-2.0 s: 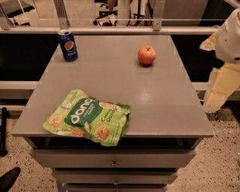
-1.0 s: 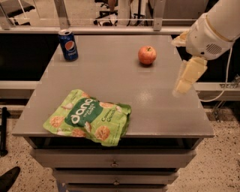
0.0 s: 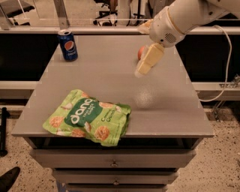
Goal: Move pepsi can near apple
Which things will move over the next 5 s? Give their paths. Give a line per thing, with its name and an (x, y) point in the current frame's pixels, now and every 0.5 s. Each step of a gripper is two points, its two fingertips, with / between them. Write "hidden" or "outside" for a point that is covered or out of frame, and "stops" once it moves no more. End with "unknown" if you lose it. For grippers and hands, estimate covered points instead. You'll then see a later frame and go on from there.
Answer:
blue pepsi can: (68, 45) (68, 45) (68, 45) (68, 45) (68, 45) (68, 45) (68, 45) (66, 45) (70, 43) (93, 32) (102, 28)
robot gripper: (138, 75)/(139, 29) (125, 68)/(129, 26) (112, 61)/(119, 24) (98, 55)/(109, 22) (83, 50)/(98, 23) (70, 54)/(86, 29) (59, 55)/(74, 33) (56, 49)/(66, 37) (59, 45)/(67, 36) (83, 35)/(91, 26) (92, 32)/(100, 23)

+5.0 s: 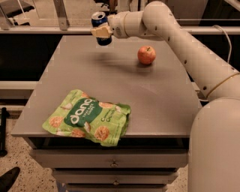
blue pepsi can: (102, 28) (113, 25) (132, 16) (157, 8) (175, 13) (182, 23) (179, 35) (176, 42) (174, 46) (170, 47) (170, 47)
robot gripper: (92, 32)/(100, 23) (103, 28)/(111, 19) (121, 20)/(130, 10) (144, 11)/(155, 2) (162, 13)/(175, 6) (169, 22)/(184, 14) (168, 35)/(182, 28) (166, 40)/(179, 34) (164, 44)/(177, 39) (156, 45)/(172, 38) (149, 48)/(169, 36)

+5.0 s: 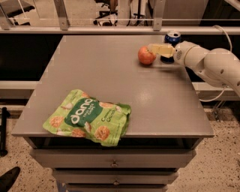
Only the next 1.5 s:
robot gripper: (149, 48)/(169, 36) (154, 43)/(175, 33) (169, 41)/(194, 31) (181, 41)/(208, 29)

